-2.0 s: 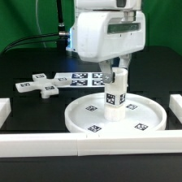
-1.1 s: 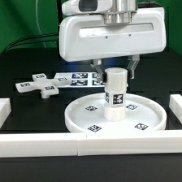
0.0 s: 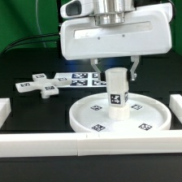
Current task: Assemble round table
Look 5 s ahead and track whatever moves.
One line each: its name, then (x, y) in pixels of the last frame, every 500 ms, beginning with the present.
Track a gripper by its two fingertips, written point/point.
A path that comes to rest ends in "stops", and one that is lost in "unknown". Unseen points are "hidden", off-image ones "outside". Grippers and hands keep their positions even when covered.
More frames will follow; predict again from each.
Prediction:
white cylindrical table leg: (117, 89) (118, 89) (120, 89) (121, 89) (121, 89) (122, 91) stops
white round tabletop: (120, 116) (122, 116) stops
gripper: (107, 81)/(128, 80) (108, 81)/(127, 80) (112, 80)/(128, 81) (116, 80)/(126, 81) (119, 79)/(126, 82) (113, 79)/(131, 81) (109, 81)/(139, 79) (108, 83)/(143, 78) (113, 84)/(146, 77) (116, 86)/(143, 78) (127, 87)/(140, 79)

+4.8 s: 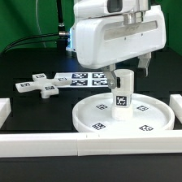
white cylindrical table leg: (123, 91) (122, 91) (117, 91) (107, 91) (104, 91) (103, 91) (101, 91) (100, 92) (100, 92) (97, 92) (97, 92)
white round tabletop: (123, 116) (123, 116) (119, 116) (108, 116) (106, 116) (105, 116) (102, 116) (101, 116) (100, 116) (98, 117) (98, 117)
gripper: (118, 87)/(139, 78) (129, 90)/(136, 81) (127, 92)/(123, 83) (123, 92)/(120, 85) (121, 89)/(121, 88) (119, 87)/(119, 86) (115, 88)/(112, 81) (107, 89)/(105, 79) (102, 91)/(101, 81) (96, 92)/(97, 84) (94, 92)/(98, 84)

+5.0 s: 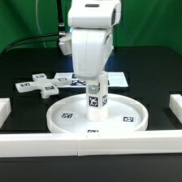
white cylindrical table leg: (97, 92) (101, 92) (105, 92) (108, 92) (121, 90) (124, 90) (127, 90) (129, 90) (128, 90) (129, 90) (129, 91)
white round tabletop: (98, 117) (101, 117) (105, 117) (109, 117) (123, 115) (125, 115) (127, 115) (129, 114) stops
gripper: (94, 92)/(98, 84) (92, 91)/(107, 85) (95, 90)/(114, 86) (98, 88)/(119, 87) (112, 86)/(132, 87) (118, 85)/(135, 87) (127, 84)/(134, 89) (128, 83)/(134, 90) (123, 84)/(141, 91) (122, 86)/(154, 88) (120, 88)/(154, 86)

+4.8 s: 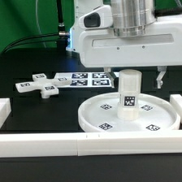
white cylindrical table leg: (130, 91) (129, 91) (129, 91) (129, 91) (124, 91) (115, 92) (114, 92) (111, 92) (108, 92) (104, 92) (102, 92)
white round tabletop: (129, 116) (129, 116) (129, 116) (129, 116) (125, 116) (117, 116) (115, 117) (113, 116) (109, 116) (105, 116) (103, 116)
gripper: (120, 87)/(154, 87) (122, 90)/(155, 85) (123, 93)/(150, 83) (127, 96)/(143, 84) (130, 97)/(134, 84) (130, 93)/(131, 88) (130, 91)/(130, 91) (125, 88)/(125, 83) (114, 91)/(118, 79) (105, 93)/(111, 80) (92, 96)/(101, 84)

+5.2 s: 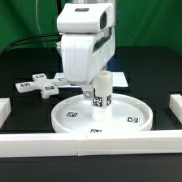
white cylindrical table leg: (102, 92) (102, 92) (101, 92) (101, 92) (102, 92) (105, 92) (116, 92) (120, 92) (119, 92) (121, 92) (121, 92)
white round tabletop: (102, 117) (102, 117) (100, 117) (101, 117) (102, 117) (106, 117) (117, 116) (121, 116) stops
gripper: (90, 98)/(99, 85) (98, 98)/(106, 85) (98, 97)/(103, 88) (95, 96)/(108, 89) (92, 95)/(110, 90) (94, 94)/(115, 91) (106, 92)/(128, 92) (110, 90)/(129, 92) (110, 89)/(130, 94) (111, 89)/(142, 91) (110, 89)/(145, 87)

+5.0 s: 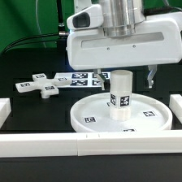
white cylindrical table leg: (121, 92) (122, 92) (114, 92) stops
white round tabletop: (121, 116) (123, 116) (115, 116) (114, 116) stops
gripper: (110, 89)/(145, 87) (110, 85)/(145, 82) (80, 73)/(113, 69) (83, 74)/(116, 69) (75, 74)/(106, 68) (59, 79)/(86, 71) (58, 80)/(79, 71) (54, 80)/(73, 71) (39, 82)/(56, 73) (35, 82)/(49, 73) (32, 82)/(47, 73)

